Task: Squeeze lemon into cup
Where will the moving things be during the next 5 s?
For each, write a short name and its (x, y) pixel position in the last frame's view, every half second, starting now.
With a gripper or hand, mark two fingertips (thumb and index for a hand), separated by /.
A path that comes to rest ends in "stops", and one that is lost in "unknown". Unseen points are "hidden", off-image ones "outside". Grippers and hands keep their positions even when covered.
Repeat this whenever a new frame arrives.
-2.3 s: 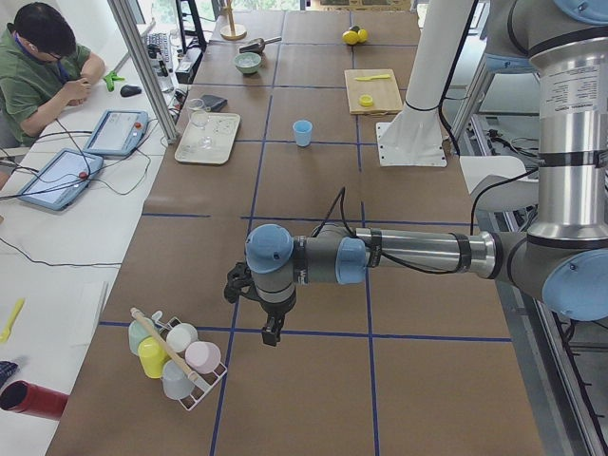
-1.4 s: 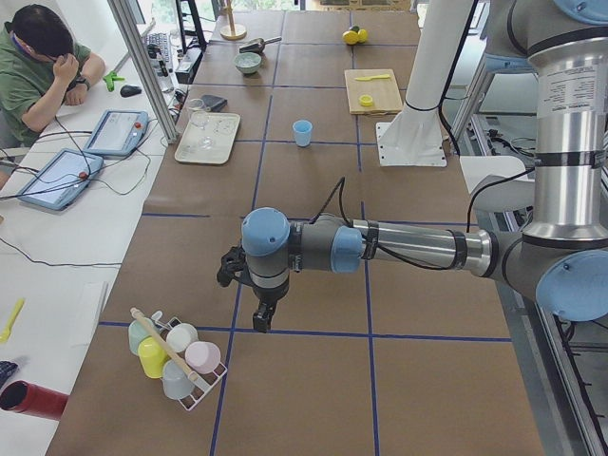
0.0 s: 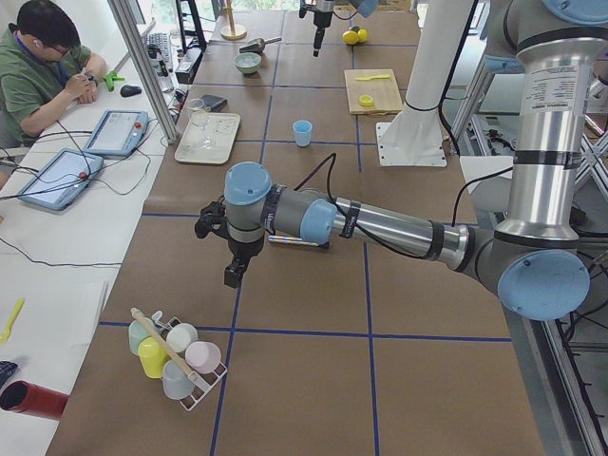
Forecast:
yellow lemon slice: (366, 99) (366, 99) (366, 99) (366, 99) (366, 99) (365, 99) (365, 98) (364, 98) (362, 97) (356, 93) (345, 93)
robot's left gripper: (237, 284)/(253, 256) (235, 280)/(251, 252) (236, 279)/(252, 251) (236, 279)/(252, 251) (236, 277)/(252, 249) (236, 276)/(251, 248) (236, 276)/(252, 248) (234, 274)/(250, 246) (233, 272)/(250, 244) stops
robot's right gripper: (315, 58)/(318, 50) (340, 84)/(340, 75) (353, 100)/(352, 89) (361, 105)/(358, 94) (365, 107)/(362, 95) (365, 107)/(362, 96) (364, 106)/(362, 98) (362, 104)/(361, 97) (358, 96)/(358, 93) (352, 91)/(352, 88) (346, 90)/(346, 87)

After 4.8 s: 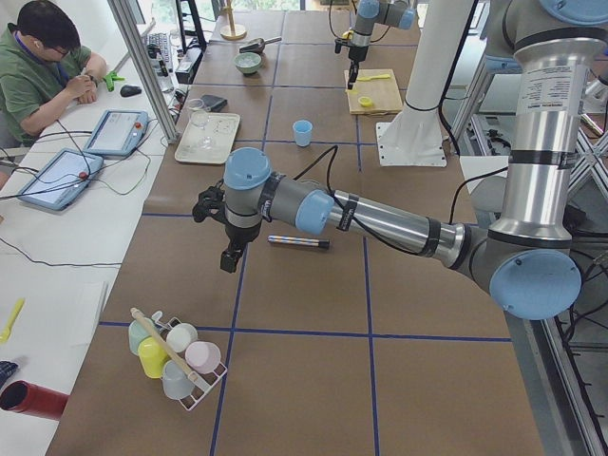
yellow lemon slice: (352, 91) (331, 96) (310, 100) (300, 108) (296, 116) (299, 123) (301, 127) hidden hidden hidden hidden
robot's left gripper: (232, 269)/(249, 242) (232, 269)/(248, 241) (232, 268)/(248, 241) (232, 268)/(248, 241) (231, 268)/(247, 240) (231, 268)/(247, 240) (231, 269)/(247, 241) (236, 252)/(250, 226) (256, 220)/(265, 196) (278, 225)/(283, 203) (281, 242)/(286, 220)
robot's right gripper: (349, 90)/(349, 87) (337, 89)/(337, 87) (308, 98)/(309, 95) (288, 112)/(290, 108) (290, 117)/(292, 113) (295, 120)/(296, 116) (295, 121)/(298, 111) (291, 106)/(294, 95) (287, 74)/(287, 63) (286, 55)/(285, 44) (286, 53)/(285, 43)

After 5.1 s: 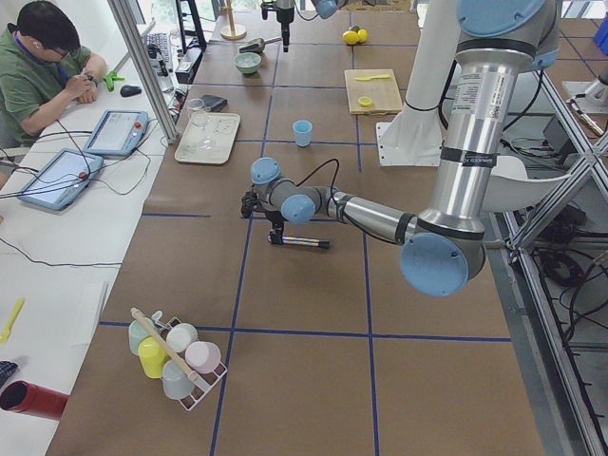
steel muddler with black tip: (298, 241) (298, 241) (298, 241) (298, 241) (295, 234) (289, 222) (281, 190) (271, 146) (269, 115) (280, 108) (291, 101)
robot's left gripper: (281, 244)/(286, 222) (281, 248)/(286, 227) (282, 250)/(287, 228) (282, 251)/(286, 230) (282, 248)/(284, 240) (278, 234)/(280, 228) (249, 189)/(252, 183) (236, 142)/(239, 137) (252, 100)/(256, 95) (264, 75)/(267, 71) (282, 87)/(285, 81)

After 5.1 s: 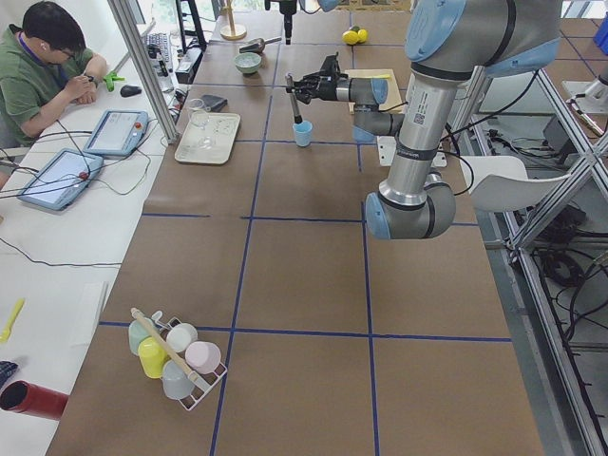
steel muddler with black tip: (294, 100) (298, 100) (301, 100) (301, 102) (300, 104) (300, 107) (300, 110) (300, 111) (300, 112) (295, 104) (290, 88)
hand on the left: (85, 77)/(91, 81) (87, 78)/(92, 82) (87, 79)/(93, 83) (87, 78)/(92, 82) (86, 77)/(92, 81) (68, 65)/(74, 69) (32, 39)/(38, 45) (13, 26)/(19, 32) outside outside outside
robot's left gripper: (286, 89)/(288, 84) (294, 90)/(296, 86) (295, 87)/(297, 83) (295, 85)/(298, 81) (294, 91)/(297, 87) (294, 96)/(296, 92) (294, 99)/(296, 95) (293, 103)/(296, 99) (294, 104)/(296, 101) (289, 96)/(292, 92) (282, 75)/(286, 71)

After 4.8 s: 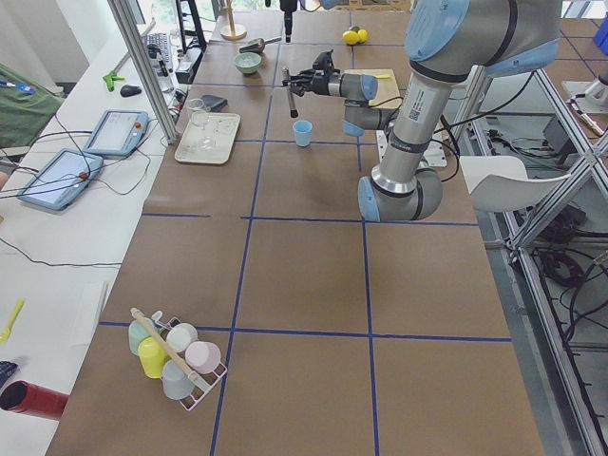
steel muddler with black tip: (290, 93) (290, 79) (291, 97) (293, 121) (295, 144) (297, 177) (299, 212) (290, 211) (286, 222) (285, 235) (286, 236)
robot's left gripper: (283, 83)/(286, 79) (283, 66)/(287, 62) (277, 72)/(283, 69) (281, 99)/(287, 94) (282, 146)/(286, 139) (283, 197)/(284, 189) (282, 218)/(282, 210) (273, 214)/(274, 208) (270, 232)/(272, 227) (269, 245)/(271, 239) (267, 239)/(268, 234)

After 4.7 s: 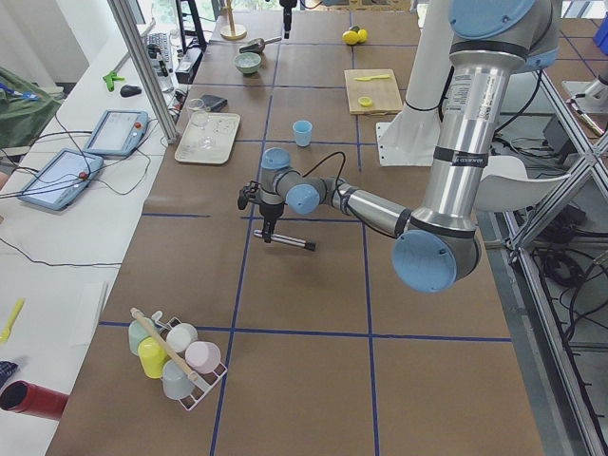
steel muddler with black tip: (285, 239) (287, 234) (288, 228) (290, 226) (292, 226) (293, 226) (293, 226) (293, 226) hidden (293, 226) (293, 226)
robot's left gripper: (268, 242)/(270, 236) (267, 238)/(268, 233) (270, 234)/(270, 229) (277, 232)/(277, 226) (277, 236)/(278, 221) (272, 226)/(274, 208) (245, 225)/(254, 206) (227, 287)/(245, 263) (244, 354)/(263, 321) (254, 364)/(271, 331) (256, 352)/(269, 317)
robot's right gripper: (286, 40)/(286, 31) (286, 40)/(286, 30) (287, 39)/(286, 30) (288, 39)/(287, 29) (288, 38)/(287, 29) (288, 38)/(287, 29) (289, 32)/(289, 23) (296, 15)/(296, 7) (306, 3)/outside (306, 8)/(307, 1) (304, 12)/(305, 5)

